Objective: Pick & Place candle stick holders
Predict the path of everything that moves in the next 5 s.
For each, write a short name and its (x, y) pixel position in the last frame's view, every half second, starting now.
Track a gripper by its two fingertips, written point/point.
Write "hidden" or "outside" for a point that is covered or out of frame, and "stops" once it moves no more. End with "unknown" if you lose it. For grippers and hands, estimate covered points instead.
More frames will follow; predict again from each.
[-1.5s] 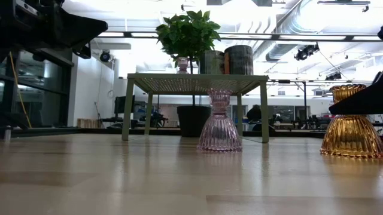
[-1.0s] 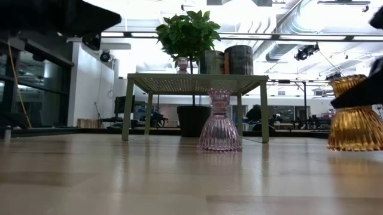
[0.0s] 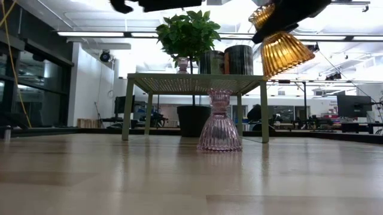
amber glass candlestick holder: (279, 42) (277, 39) (274, 36) (275, 32) (277, 29) (277, 32) (277, 36) (278, 38) (278, 40) (271, 51) (254, 52)
robot's left gripper: outside (231, 3)/(226, 12) outside/(240, 7) outside/(244, 3) outside outside (246, 9)/(244, 10) (245, 8)/(244, 9) (245, 8)/(244, 8) (240, 18)/(240, 18) (231, 19)/(231, 19)
robot's right gripper: (261, 32)/(255, 38) (255, 21)/(247, 31) (253, 18)/(244, 28) (253, 18)/(244, 28) (260, 7)/(248, 19) (256, 4)/(244, 18) (256, 15)/(244, 29) (256, 14)/(244, 28) (257, 14)/(244, 29) (264, 13)/(247, 33) (283, 20)/(269, 39)

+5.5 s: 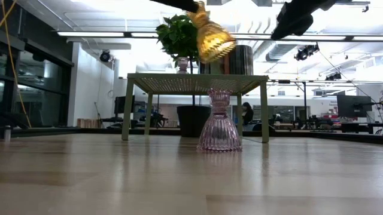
amber glass candlestick holder: (209, 33) (178, 27) (164, 49) (157, 61) (157, 64) (160, 66) stops
robot's left gripper: (195, 7)/(195, 7) (170, 4)/(170, 4) (158, 32)/(158, 32) (161, 45)/(161, 45) (160, 54)/(161, 54) (164, 55)/(164, 55) (163, 57)/(163, 57) (162, 57)/(162, 57) (164, 59)/(164, 59) (163, 58)/(163, 59) (161, 55)/(162, 58)
robot's right gripper: (279, 25)/(272, 36) (285, 28)/(278, 39) (288, 32)/(280, 43) (288, 33)/(280, 43) (289, 34)/(281, 44) stops

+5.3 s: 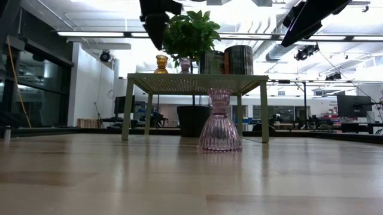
robot's left gripper: (158, 48)/(159, 50) (149, 29)/(151, 30) (133, 6)/(135, 5) (111, 7)/(111, 6) (91, 35)/(91, 34) (115, 40)/(112, 35) (158, 49)/(154, 42) (193, 54)/(187, 51) (221, 67)/(213, 67) (223, 74)/(213, 74) (219, 90)/(208, 91)
robot's right gripper: (291, 33)/(283, 44) (291, 33)/(283, 44) (296, 33)/(286, 44) (298, 48)/(285, 57) (261, 49)/(252, 59) (257, 54)/(249, 62) (271, 59)/(262, 65) (288, 78)/(280, 87) (306, 79)/(298, 87) (312, 84)/(304, 92) (311, 81)/(303, 90)

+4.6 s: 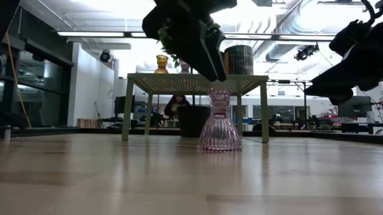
pink glass candlestick holder: (220, 121) (220, 121) (215, 122) (203, 100) (191, 78) (181, 51) (182, 35) (180, 44) (177, 52) (175, 56) (172, 59)
robot's left gripper: (221, 76)/(212, 76) (218, 93)/(208, 95) (215, 96)/(211, 96) (205, 95)/(203, 95) (192, 71)/(191, 71) (180, 28)/(179, 28) (182, 6)/(182, 6) (179, 31)/(179, 30) (175, 41)/(175, 41) (172, 47)/(172, 47) (173, 47)/(173, 47)

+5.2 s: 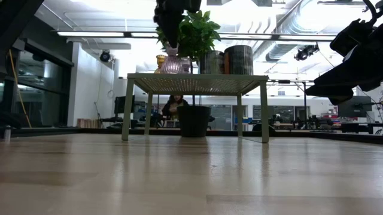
robot's left gripper: (173, 48)/(173, 48) (172, 50)/(172, 50) (172, 53)/(172, 53) (173, 53)/(175, 54) (175, 46)/(178, 46) (173, 27)/(175, 26) outside outside (140, 6)/(138, 0) (116, 53)/(112, 48) (107, 70)/(103, 65)
robot's right gripper: (313, 83)/(304, 91) (313, 83)/(304, 91) (313, 83)/(304, 91) (313, 83)/(304, 91) (313, 83)/(304, 91) (313, 83)/(304, 91) (314, 83)/(305, 91) (313, 83)/(305, 91) (313, 83)/(305, 91) (314, 78)/(303, 82) (328, 55)/(310, 66)

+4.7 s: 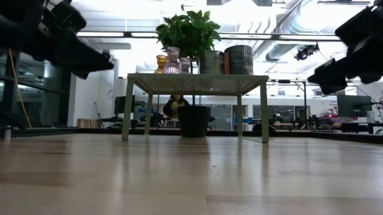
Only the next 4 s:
robot's left gripper: (112, 62)/(108, 57) (108, 69)/(104, 64) (108, 72)/(103, 68) (105, 49)/(100, 44) (100, 34)/(96, 28) (96, 50)/(91, 46) (80, 45)/(69, 40) (77, 44)/(65, 36) (77, 44)/(65, 36)
robot's right gripper: (318, 74)/(305, 81) (321, 54)/(305, 66) (304, 69)/(294, 78) (299, 70)/(292, 78) (300, 54)/(293, 63) stops

